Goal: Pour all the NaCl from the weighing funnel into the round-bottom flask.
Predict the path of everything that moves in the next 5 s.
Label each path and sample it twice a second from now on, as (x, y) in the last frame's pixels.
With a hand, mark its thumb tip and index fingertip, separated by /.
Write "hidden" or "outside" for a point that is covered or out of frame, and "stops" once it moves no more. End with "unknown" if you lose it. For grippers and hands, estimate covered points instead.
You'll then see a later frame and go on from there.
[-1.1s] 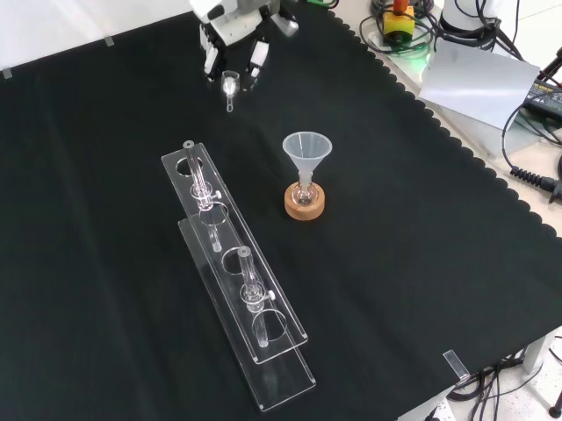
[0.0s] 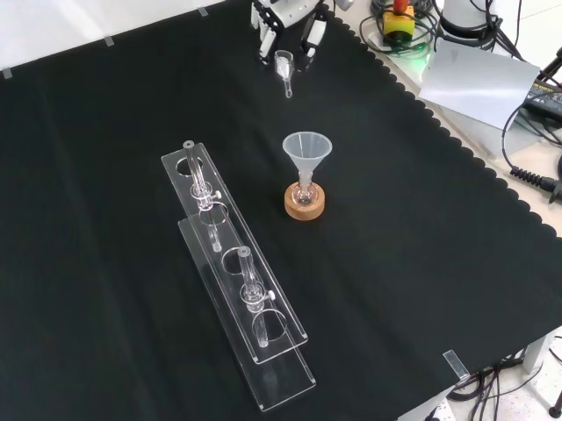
glass weighing funnel: (284, 70) (296, 79) (298, 89) (297, 96) (295, 101) (296, 105) (293, 104) (293, 105) (296, 108) (299, 112) (299, 113)
five-fingered robot hand: (301, 69)/(266, 65) (313, 78)/(277, 75) (315, 86)/(278, 87) (314, 93)/(277, 96) (312, 97)/(274, 101) (313, 99)/(275, 105) (310, 96)/(271, 104) (310, 96)/(272, 105) (312, 99)/(275, 109) (313, 102)/(278, 112) (314, 102)/(278, 114)

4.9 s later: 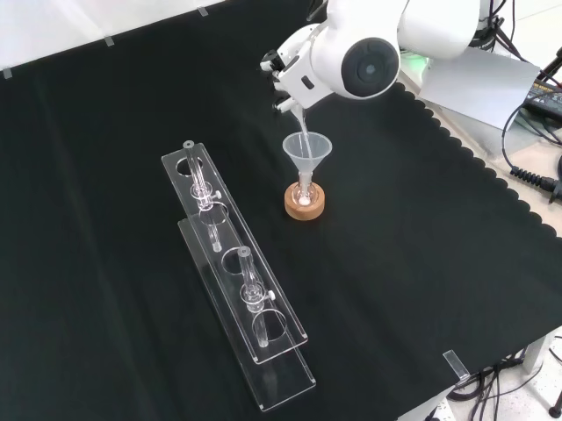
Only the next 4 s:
glass weighing funnel: (299, 112) (299, 114) (302, 118) (301, 120) (301, 122) (300, 122) (299, 120) (297, 113) (292, 102)
five-fingered robot hand: (313, 102)/(278, 113) (314, 103)/(279, 117) (316, 106)/(282, 120) (315, 108)/(282, 122) (315, 111)/(282, 124) (314, 111)/(282, 124) (313, 109)/(281, 122) (312, 102)/(279, 117) (306, 90)/(271, 102)

